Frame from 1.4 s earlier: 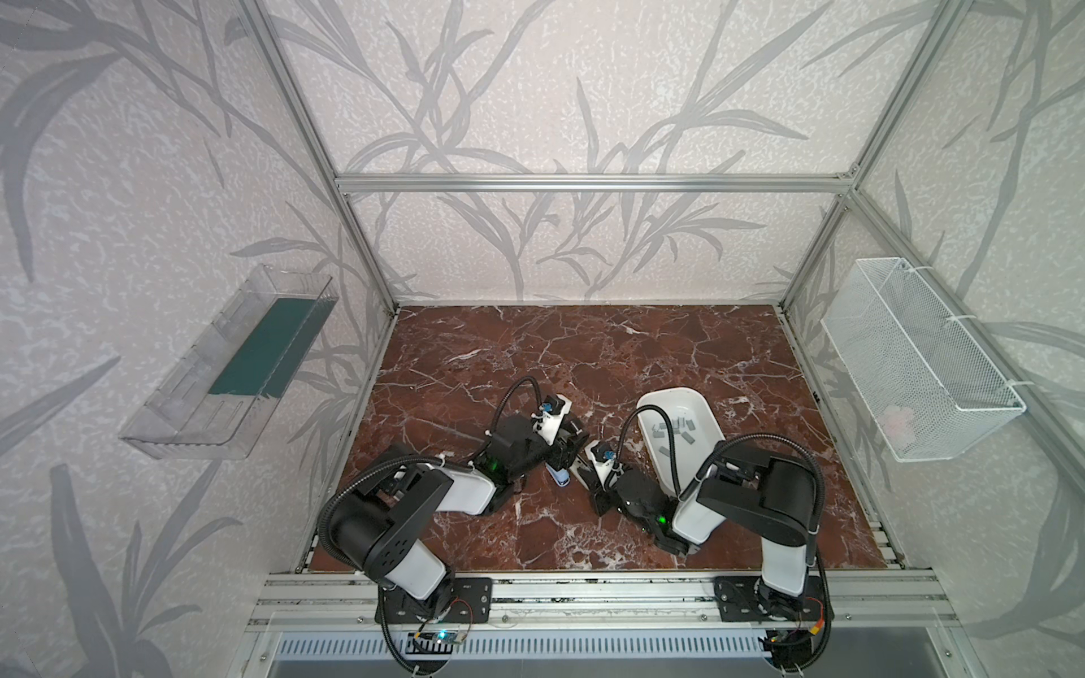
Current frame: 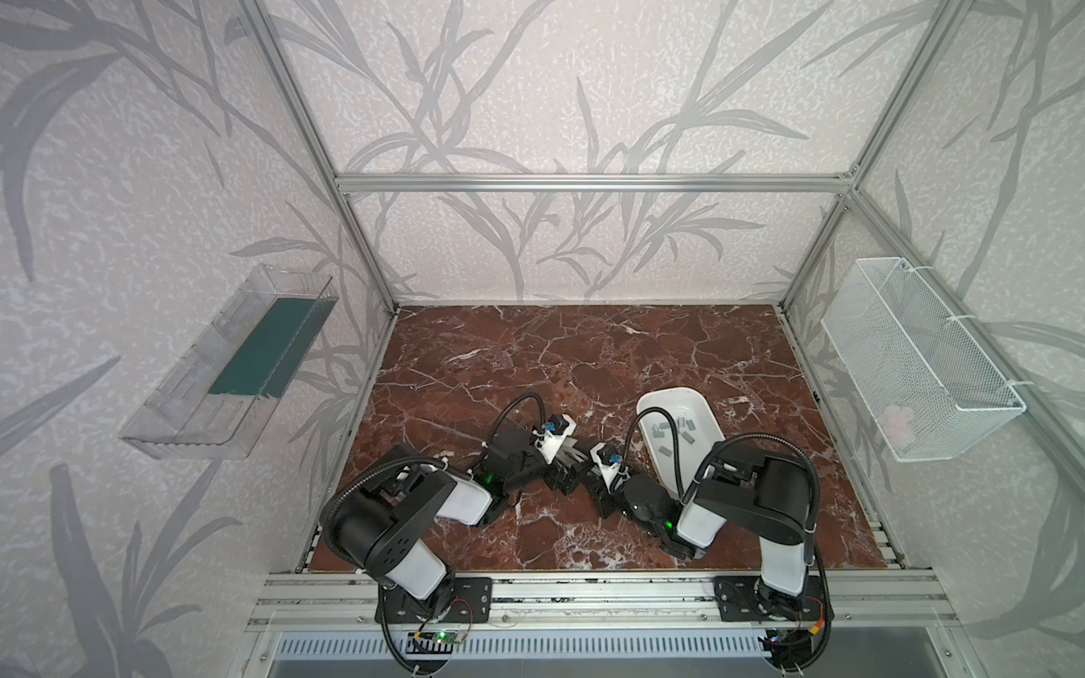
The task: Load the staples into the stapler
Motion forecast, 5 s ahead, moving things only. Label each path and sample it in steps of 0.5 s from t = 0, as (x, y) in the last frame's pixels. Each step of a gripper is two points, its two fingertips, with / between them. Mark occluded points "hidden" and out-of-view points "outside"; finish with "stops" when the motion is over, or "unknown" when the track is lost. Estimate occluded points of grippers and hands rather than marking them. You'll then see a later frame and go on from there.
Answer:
robot's left gripper: (569, 433)/(594, 465) (568, 434)/(593, 467) (554, 418)/(585, 445) (543, 420)/(577, 441) (546, 426)/(580, 445) (549, 427)/(582, 446) (545, 417)/(580, 435) (509, 407)/(551, 421) (479, 420)/(524, 426) (463, 428)/(508, 427) (443, 399)/(492, 393)
robot's right gripper: (579, 475)/(591, 466) (582, 481)/(598, 467) (587, 469)/(604, 455) (581, 457)/(588, 452) (579, 458)/(585, 454) (579, 459)/(583, 457) (578, 461)/(591, 453) (625, 437)/(650, 432) (633, 458)/(651, 454) (608, 454)/(622, 451) (646, 374)/(693, 377)

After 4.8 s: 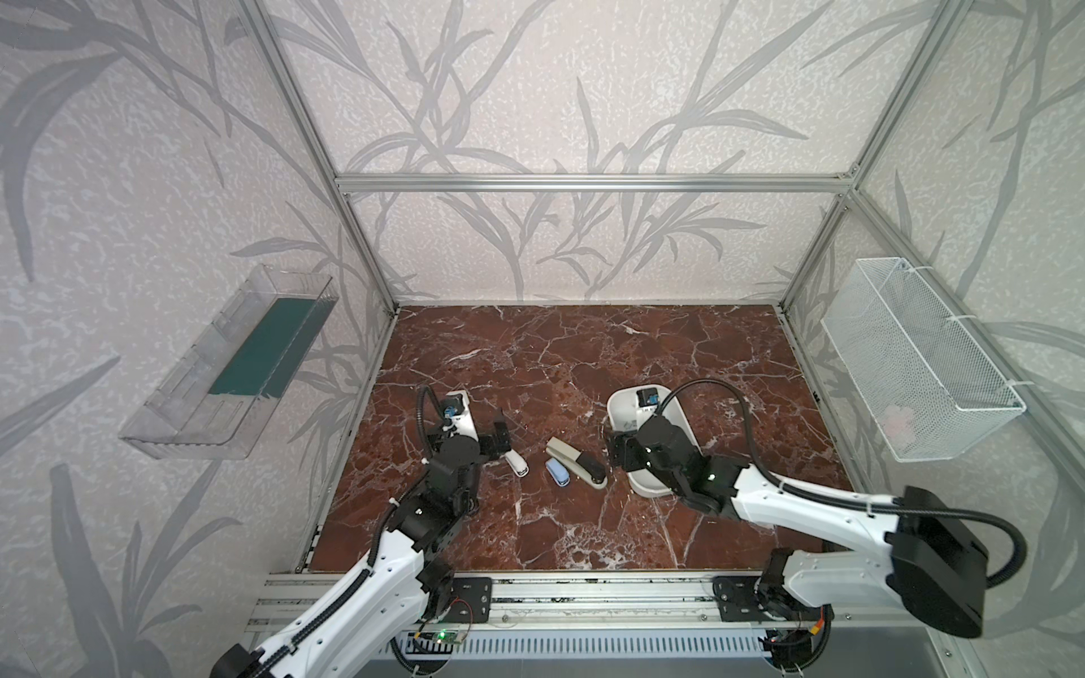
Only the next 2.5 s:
robot's left gripper: (452, 414)/(499, 408) (419, 398)/(471, 390) (407, 418)/(452, 408) (423, 394)/(467, 389) stops
robot's right gripper: (606, 432)/(639, 426) (726, 367)/(774, 382) (749, 408)/(792, 424) (724, 393)/(766, 401) (700, 397)/(740, 395) (697, 398)/(737, 394)

